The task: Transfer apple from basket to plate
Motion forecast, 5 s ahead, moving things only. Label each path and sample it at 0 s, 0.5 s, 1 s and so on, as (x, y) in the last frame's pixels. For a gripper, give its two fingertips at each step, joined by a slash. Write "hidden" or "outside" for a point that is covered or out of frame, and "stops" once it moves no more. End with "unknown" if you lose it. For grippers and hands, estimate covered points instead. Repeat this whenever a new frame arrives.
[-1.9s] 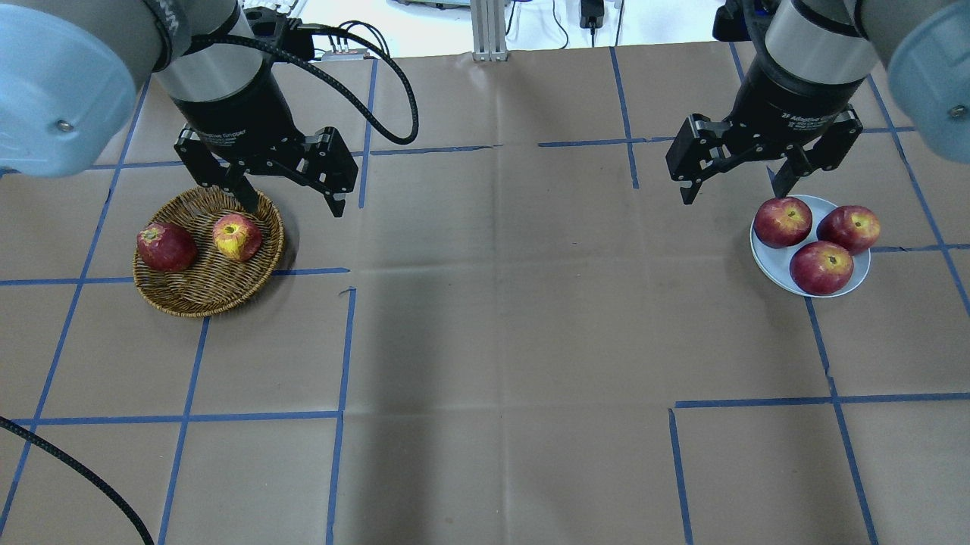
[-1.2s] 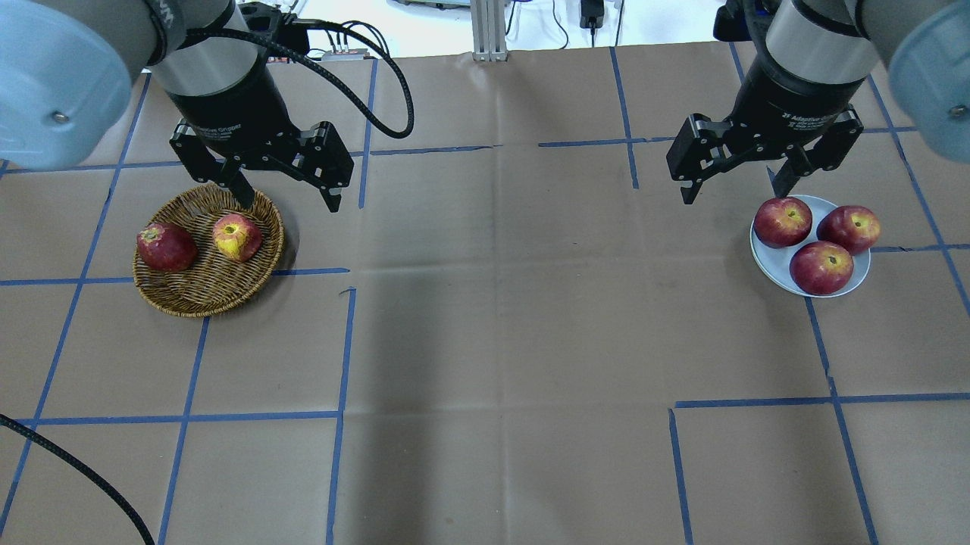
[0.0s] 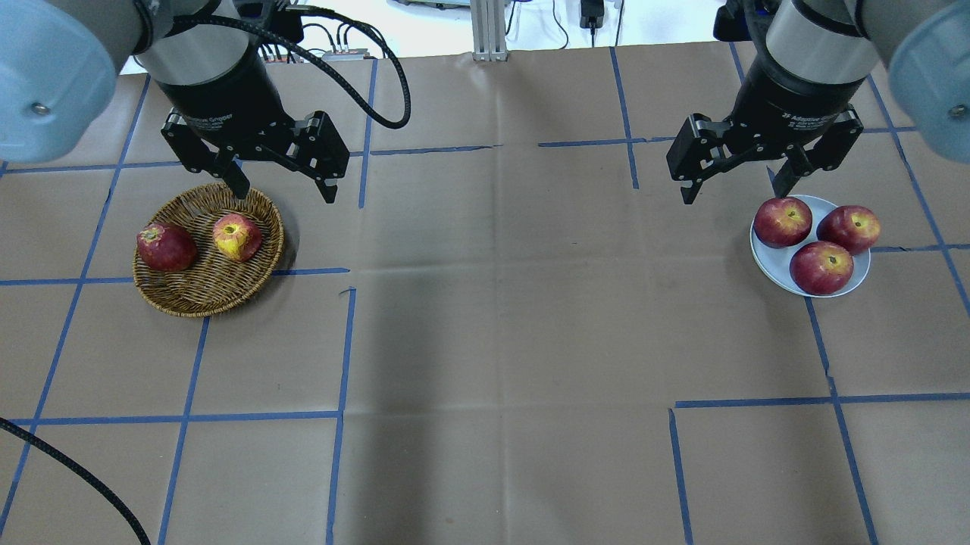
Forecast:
red-yellow apple: (236, 236) (236, 236) (236, 236) (236, 236) (236, 236) (236, 236) (236, 236) (236, 236) (239, 218) (336, 208) (421, 229)
robot's left gripper: (250, 193)/(330, 196) (252, 177)/(331, 180) (224, 193)/(292, 202) (208, 205)/(263, 221) (197, 208)/(245, 228) (204, 224)/(247, 243) (210, 229)/(253, 247) (219, 233)/(256, 249) (230, 216)/(254, 226) (320, 203)/(349, 210) (440, 240)/(470, 243)

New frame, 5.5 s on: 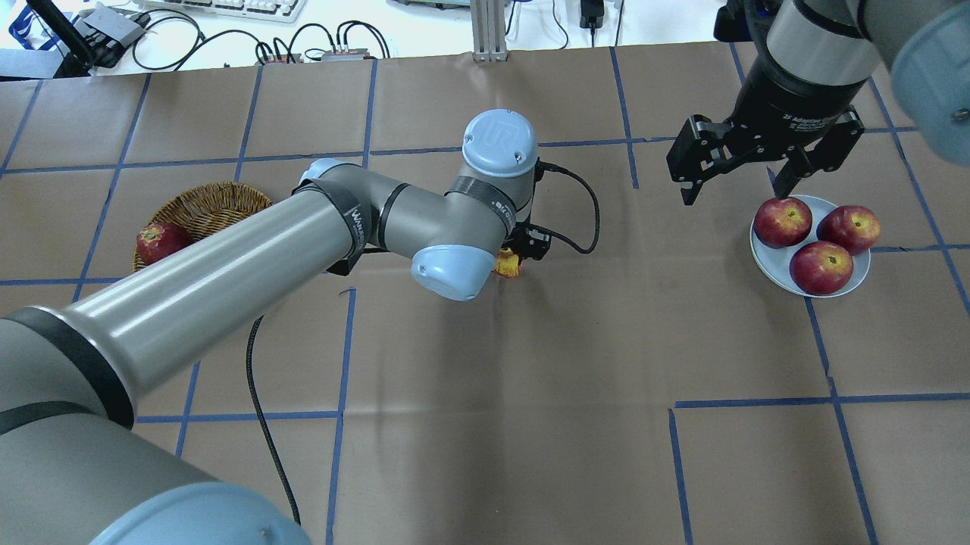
robot's left gripper: (488, 254)/(516, 258) (491, 255)/(518, 260) (478, 249)/(506, 256) (480, 246)/(507, 252) (481, 244)/(511, 251) (471, 225)/(525, 235) (402, 202)/(463, 213) (235, 209)/(310, 220) (172, 214)/(255, 220) stops
robot's right gripper: (690, 197)/(774, 192) (690, 197)/(774, 192) (690, 197)/(774, 192) (690, 197)/(775, 192) (690, 197)/(774, 192) (690, 198)/(774, 193) (688, 198)/(773, 193) (672, 184)/(755, 181) (560, 189)/(633, 190) (478, 212)/(540, 216) (477, 228)/(530, 231)

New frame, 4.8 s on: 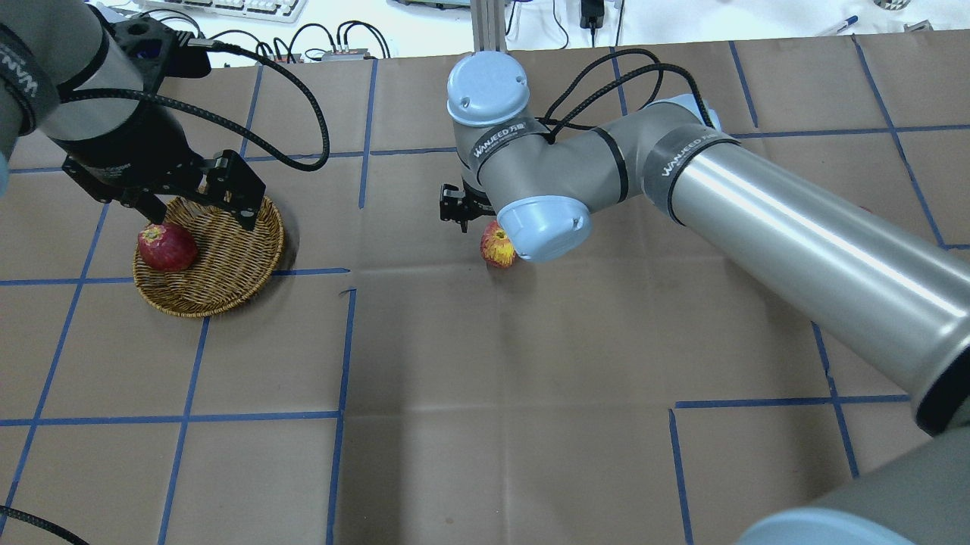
red-yellow apple: (500, 244) (500, 244) (501, 243) (510, 232) (589, 193) (707, 169) (764, 187) (822, 205) (846, 219) (839, 218) (837, 217)
robot's right gripper: (471, 224)/(528, 228) (481, 233)/(532, 233) (481, 240)/(528, 240) (493, 232)/(522, 232) (566, 187)/(599, 188) (719, 162)/(756, 159) (814, 185)/(849, 181) (820, 206)/(851, 203) (819, 221)/(849, 217) (815, 219)/(858, 215) (819, 185)/(878, 179)

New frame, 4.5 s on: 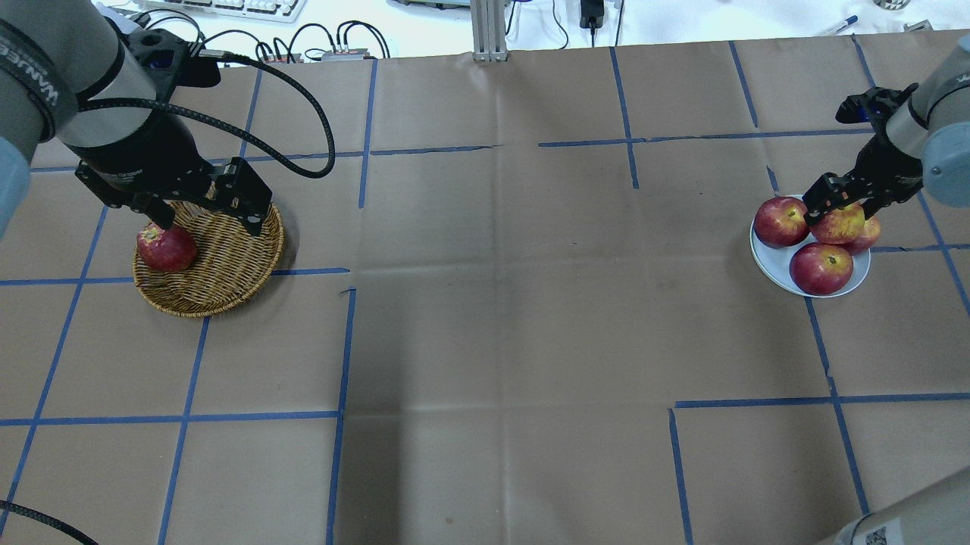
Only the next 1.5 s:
robot's right gripper: (814, 218)/(861, 213) (820, 182)/(879, 176) (782, 168)/(852, 163) (698, 180)/(777, 174)

